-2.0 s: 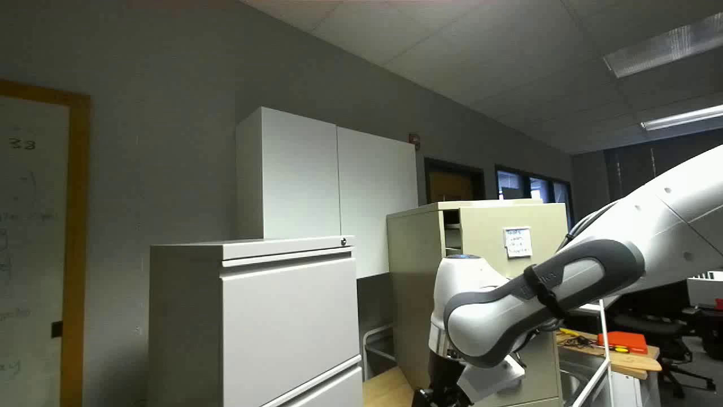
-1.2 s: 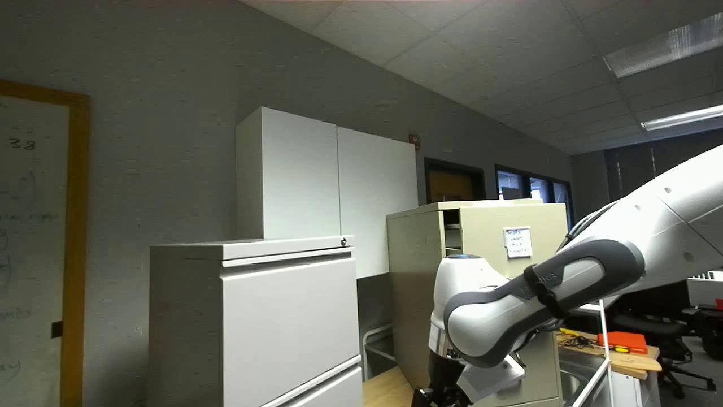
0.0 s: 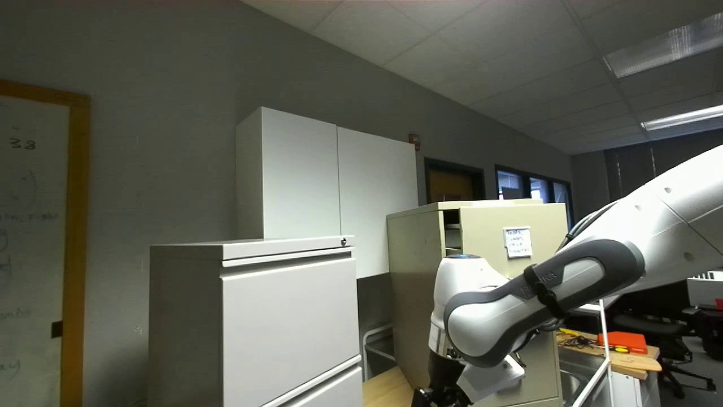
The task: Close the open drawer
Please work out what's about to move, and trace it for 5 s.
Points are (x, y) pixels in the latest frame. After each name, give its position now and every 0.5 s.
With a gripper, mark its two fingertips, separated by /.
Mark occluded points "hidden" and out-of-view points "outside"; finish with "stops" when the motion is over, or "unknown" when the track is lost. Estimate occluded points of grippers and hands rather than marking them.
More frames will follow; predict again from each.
gripper: outside outside outside (459, 401)/outside (466, 377)/(434, 390) (468, 352)/(449, 354) (467, 311)/(467, 311) (479, 284)/(478, 284) (486, 276)/(485, 276) (468, 273)/(468, 273) (450, 270)/(449, 270)

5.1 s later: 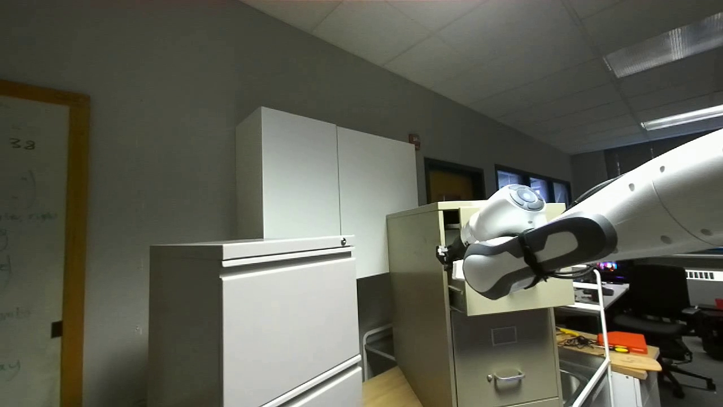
gripper: (447, 269)/(446, 269) (429, 267)/(429, 267) (429, 275)/(429, 275) (440, 295)/(439, 295) (468, 298)/(468, 297) (491, 279)/(491, 279) (490, 270)/(489, 269) (477, 266)/(477, 265) (473, 265)/(473, 265) (467, 264)/(466, 264) (461, 263)/(461, 263)

